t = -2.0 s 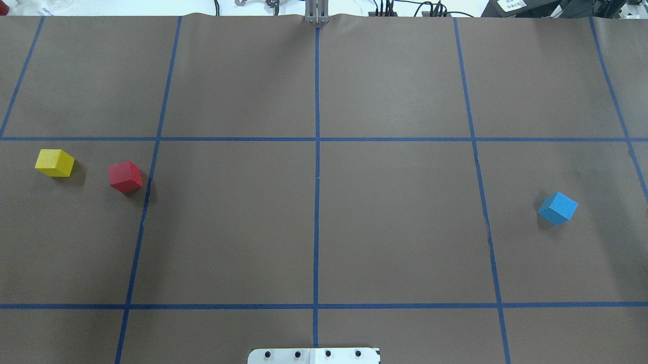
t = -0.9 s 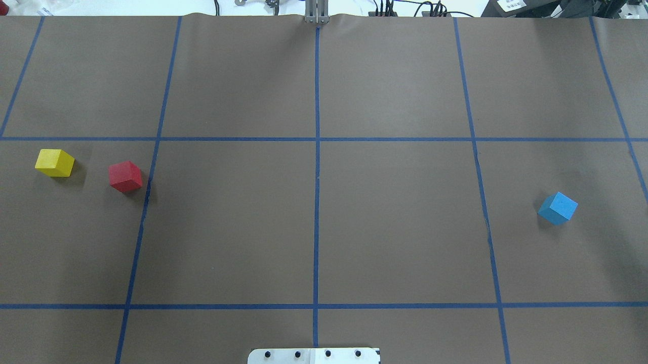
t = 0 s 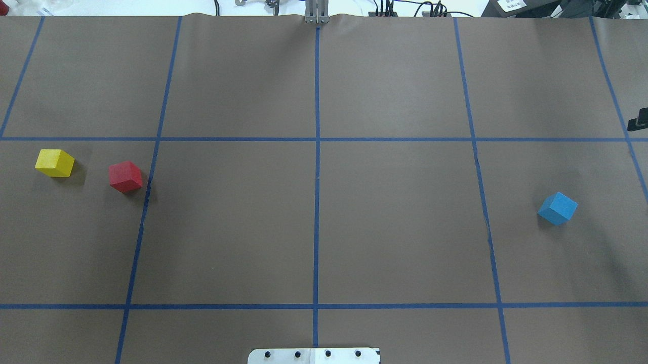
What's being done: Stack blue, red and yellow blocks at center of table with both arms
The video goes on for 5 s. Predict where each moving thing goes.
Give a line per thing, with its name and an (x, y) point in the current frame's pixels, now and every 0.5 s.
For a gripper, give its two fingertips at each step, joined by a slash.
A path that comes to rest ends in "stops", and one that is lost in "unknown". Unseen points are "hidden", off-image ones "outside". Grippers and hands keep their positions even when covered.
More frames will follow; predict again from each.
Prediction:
blue block: (558, 209) (558, 209) (558, 209) (558, 209) (552, 203) (505, 183) (405, 151) hidden hidden hidden hidden
robot's right gripper: (628, 129)/outside (572, 172)/(613, 187) (554, 190)/(592, 207) (544, 199)/(580, 216) (548, 201)/(570, 211) (500, 176)/(523, 179) (394, 144)/(416, 144) (324, 145)/(345, 145) (304, 162)/(325, 162) (310, 166)/(331, 165) (302, 155)/(339, 154)

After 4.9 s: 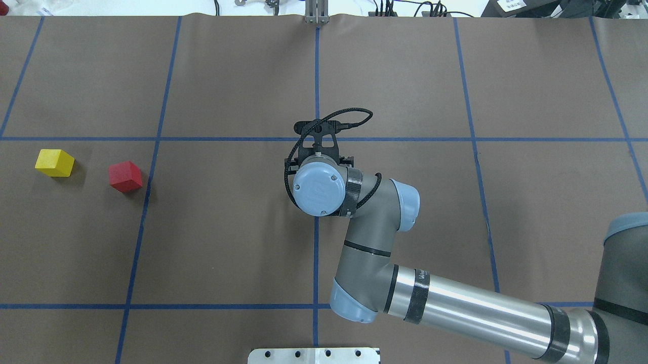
red block: (126, 177) (126, 177) (126, 177) (126, 177) (126, 177) (128, 176) (150, 166) (172, 156) (201, 146) (274, 138) (305, 147)
robot's left gripper: outside outside outside (23, 121)/(62, 119) (89, 167)/(126, 164) (107, 176)/(144, 172) (110, 176)/(142, 173) (129, 171)/(150, 171) (192, 138)/(215, 140) (269, 128)/(292, 131) (305, 147)/(327, 150)
robot's right gripper: (303, 161)/(337, 160) (324, 109)/(363, 108) (448, 35)/(490, 29) (584, 33)/(621, 20) outside outside outside outside outside outside outside

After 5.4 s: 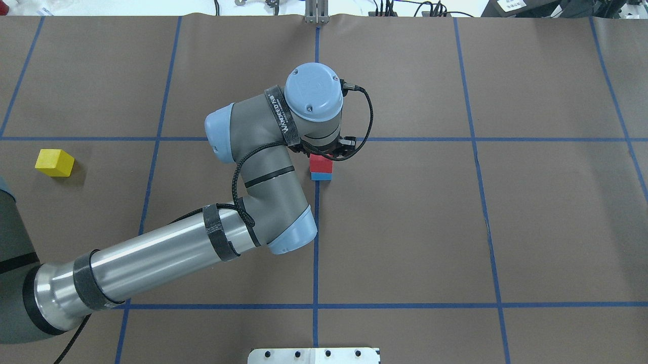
robot's left gripper: (313, 154)/(335, 157) (315, 155)/(337, 157) (312, 152)/(334, 153) (311, 154)/(333, 154) (311, 154)/(333, 155) (311, 154)/(334, 155) (305, 151)/(341, 152) (264, 117)/(305, 122) (110, 65)/(147, 79) outside/(25, 106) outside/(31, 130)

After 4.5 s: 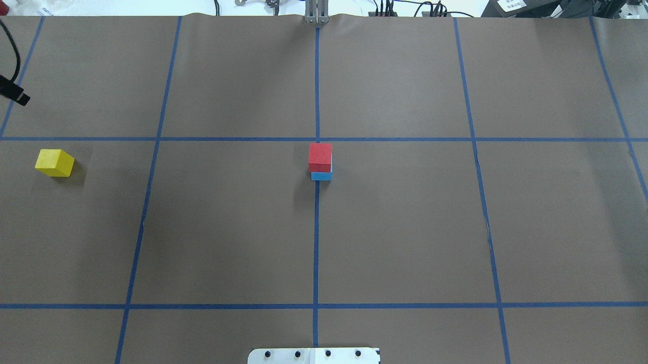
yellow block: (55, 163) (55, 163) (55, 163) (55, 162) (72, 147) (89, 132) (127, 121) (209, 121) (292, 120) (317, 138) (321, 143)
robot's left gripper: outside/(29, 103) outside/(28, 129) (28, 147)/(63, 149) (38, 156)/(72, 160) (40, 160)/(69, 165) (57, 152)/(77, 156) (114, 101)/(137, 105) (189, 88)/(214, 91) (283, 111)/(308, 112) (309, 139)/(334, 139) (311, 141)/(335, 142)

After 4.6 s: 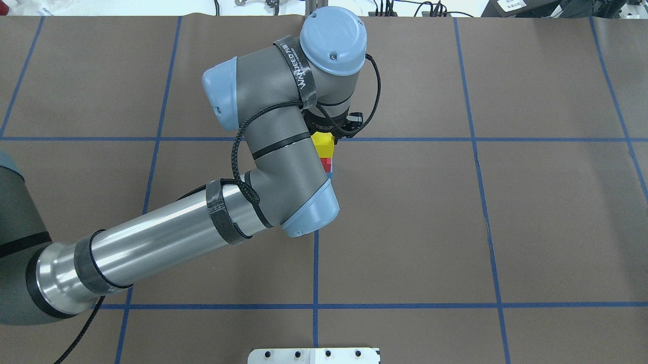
robot's left gripper: (310, 140)/(334, 141) (311, 141)/(335, 142) (311, 142)/(334, 143) (310, 143)/(334, 144) (307, 144)/(330, 145) (306, 145)/(330, 146) (309, 148)/(332, 149) (309, 149)/(333, 150) (302, 147)/(340, 149) (282, 128)/(326, 132) (105, 66)/(147, 82)

